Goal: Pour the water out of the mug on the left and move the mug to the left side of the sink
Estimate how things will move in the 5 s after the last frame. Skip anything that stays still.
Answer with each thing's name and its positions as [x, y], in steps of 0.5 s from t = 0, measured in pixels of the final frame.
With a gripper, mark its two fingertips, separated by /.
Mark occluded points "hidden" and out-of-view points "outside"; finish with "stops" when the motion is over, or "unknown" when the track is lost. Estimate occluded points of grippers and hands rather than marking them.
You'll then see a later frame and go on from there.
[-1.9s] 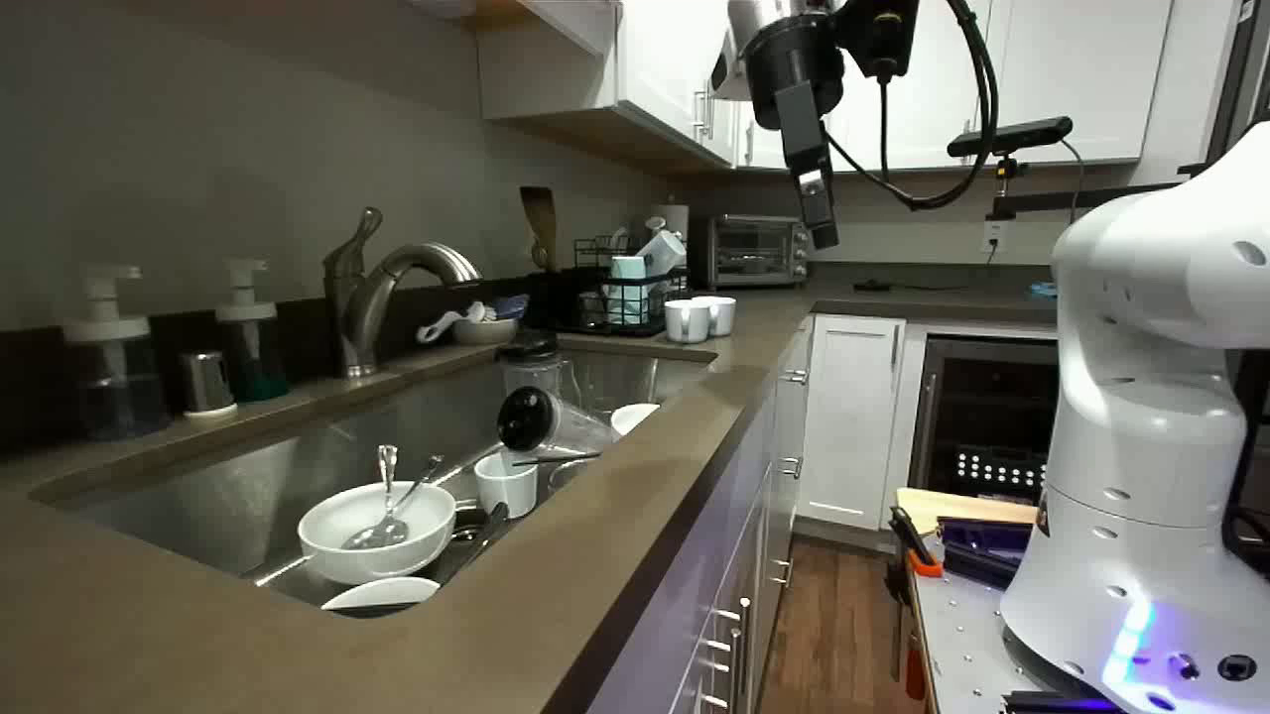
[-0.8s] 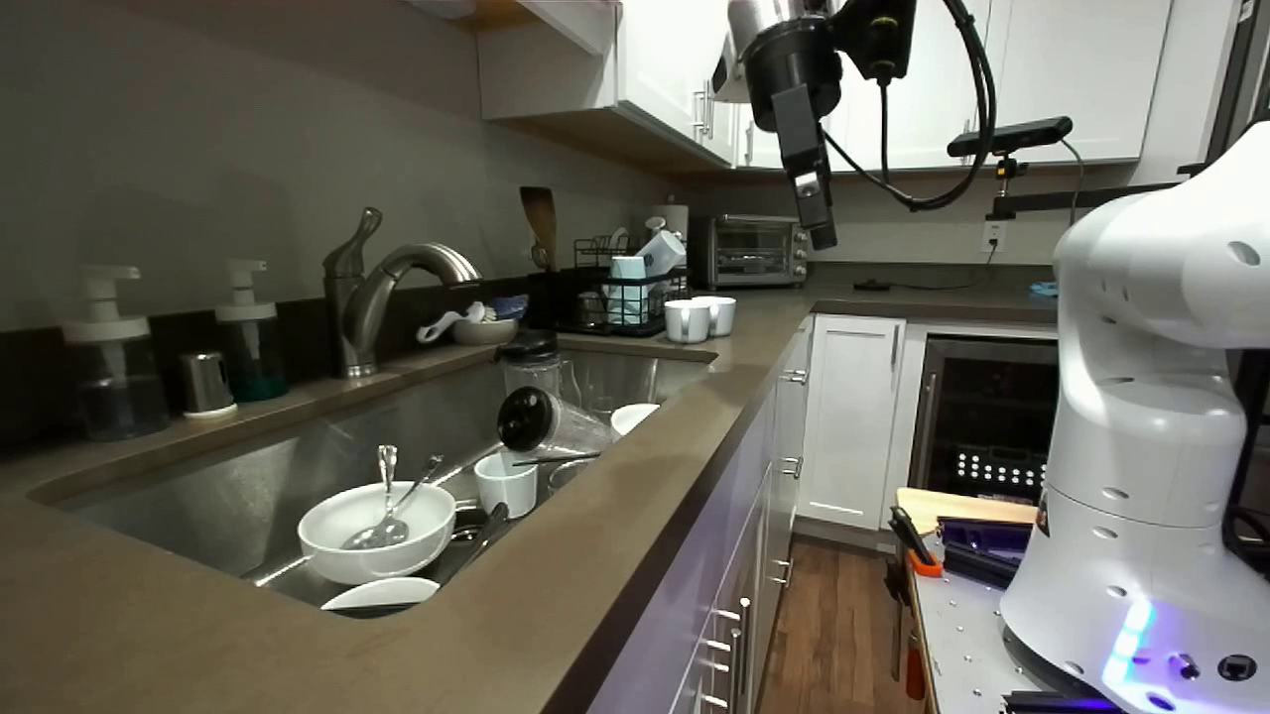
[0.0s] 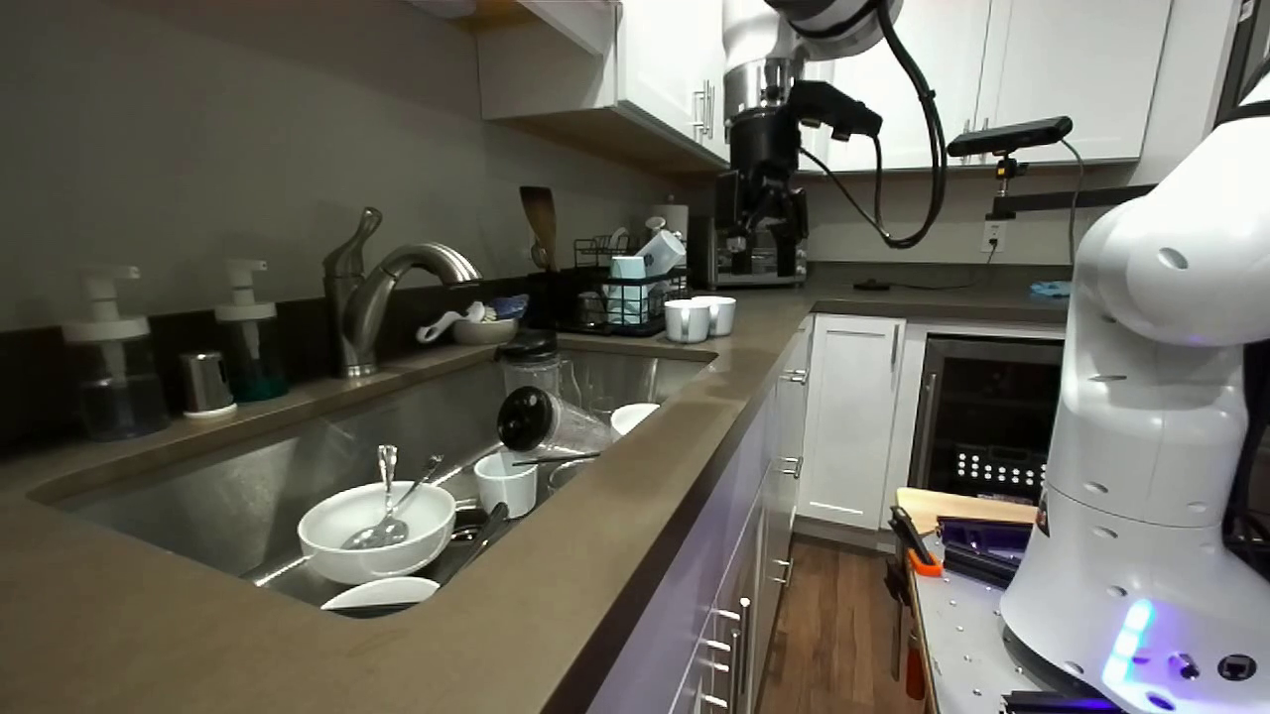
gripper: [786, 278]/[745, 277] [787, 291]/[737, 293] [767, 294]/[713, 295] [751, 317]/[694, 321] [744, 311]/[689, 313] [728, 310]/[676, 307] [719, 322]/[669, 318] [719, 331]/[668, 329] stops

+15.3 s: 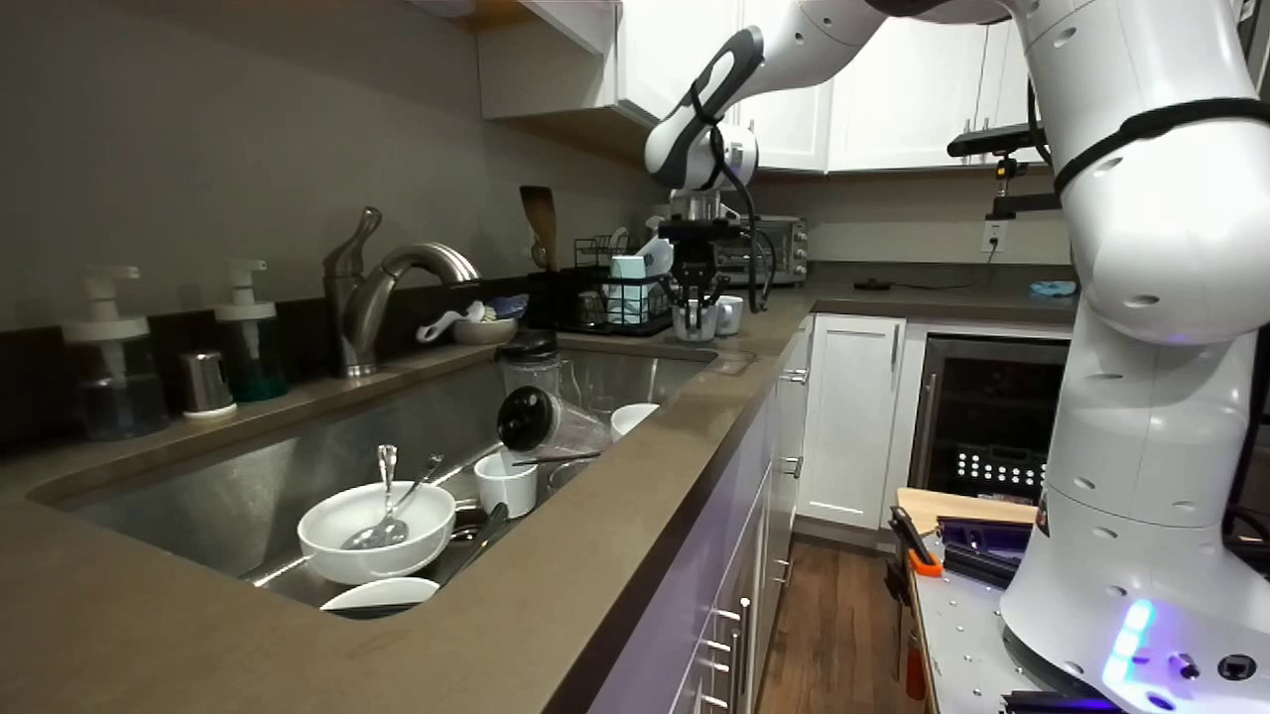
white mug: [695, 321] [691, 321] [689, 319] [688, 313] [687, 311] [687, 311] [666, 316] [643, 321] [628, 326] [628, 333] [632, 338]
gripper: [698, 329]/[690, 329] [694, 330]/[686, 330] [693, 325]/[684, 325] [695, 320]/[686, 320] [697, 319]/[688, 318] [697, 317]/[688, 317] [688, 324]/[679, 324] [665, 326]/[658, 328] [662, 328]/[657, 330] [671, 324]/[669, 327] [676, 326]/[675, 330]

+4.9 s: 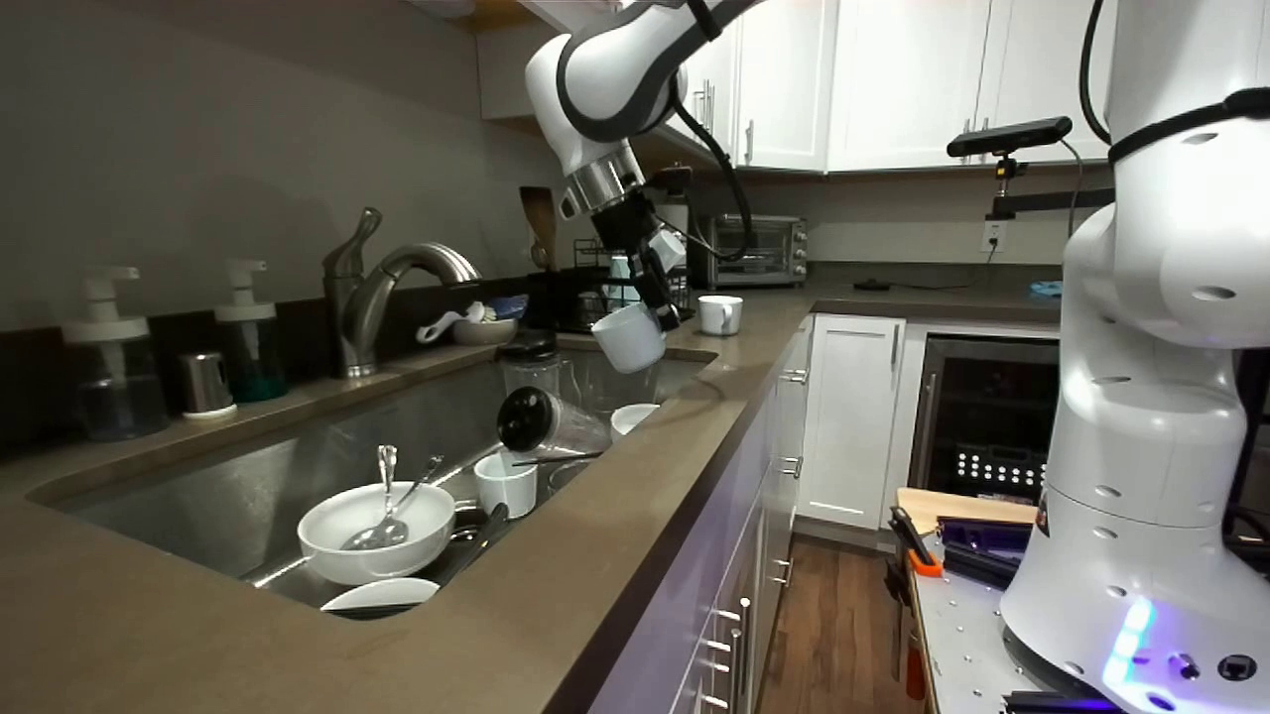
white mug: [631, 337] [631, 338] [625, 336] [621, 330] [622, 315] [623, 300] [628, 299] [629, 299] [629, 301] [619, 306] [612, 320]
gripper: [674, 325]/[674, 328] [676, 329]/[676, 333] [658, 316]/[661, 321] [655, 307]/[661, 313] [644, 281]/[651, 286] [631, 240]/[640, 245] [636, 225]/[644, 230] [636, 225]/[645, 229] [636, 229]/[644, 234] [628, 258]/[637, 263] [626, 279]/[636, 283]

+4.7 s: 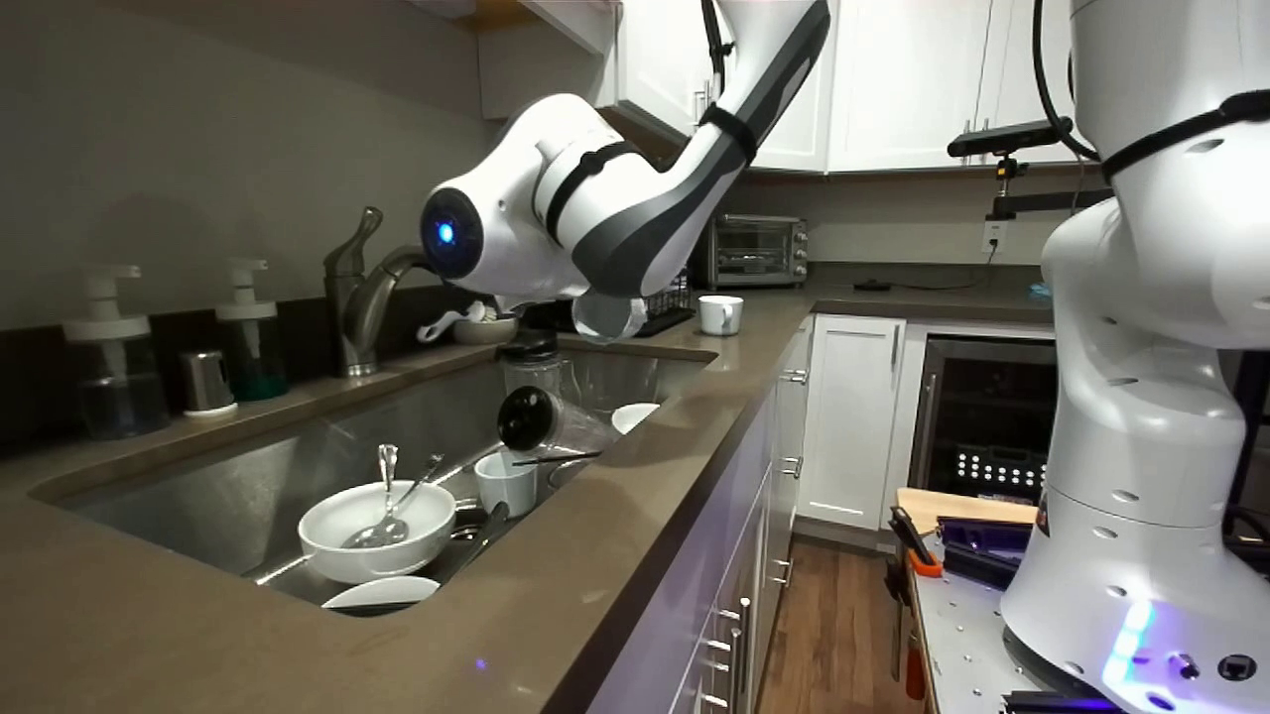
white mug: [611, 311] [613, 328] [577, 351] [529, 365] [466, 386] [388, 432] [320, 464] [256, 484] [198, 495] [112, 533] [71, 588]
gripper: [624, 269]/[633, 274] [630, 288]/[639, 291] [601, 315]/[611, 318] [561, 330]/[572, 333] [509, 338]/[522, 342] [447, 386]/[462, 390] [393, 422]/[410, 426] [354, 420]/[373, 426] [325, 425]/[345, 430] [264, 460]/[284, 466] [171, 560]/[195, 569]

